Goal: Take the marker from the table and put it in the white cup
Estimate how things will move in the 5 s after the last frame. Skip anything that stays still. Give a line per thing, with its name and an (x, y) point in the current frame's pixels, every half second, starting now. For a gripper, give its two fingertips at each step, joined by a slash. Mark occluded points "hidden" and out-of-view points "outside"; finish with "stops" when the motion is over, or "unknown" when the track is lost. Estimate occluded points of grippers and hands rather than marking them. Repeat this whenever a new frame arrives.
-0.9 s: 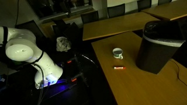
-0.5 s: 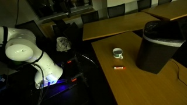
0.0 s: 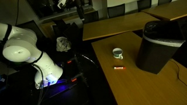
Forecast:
red and white marker: (120, 68) (120, 68) (120, 68) (120, 68) (120, 68) (120, 68) (120, 68) (119, 67) (118, 63) (116, 60) (113, 54)
gripper: (86, 22)/(85, 17) (105, 37)/(103, 31) (112, 46)/(110, 40) (112, 46)/(110, 41) (115, 54)/(114, 48) (119, 64)/(118, 58) (120, 69)/(119, 62) (119, 71)/(118, 67) (118, 69)/(118, 67) (114, 62)/(114, 60) (111, 54)/(111, 52)

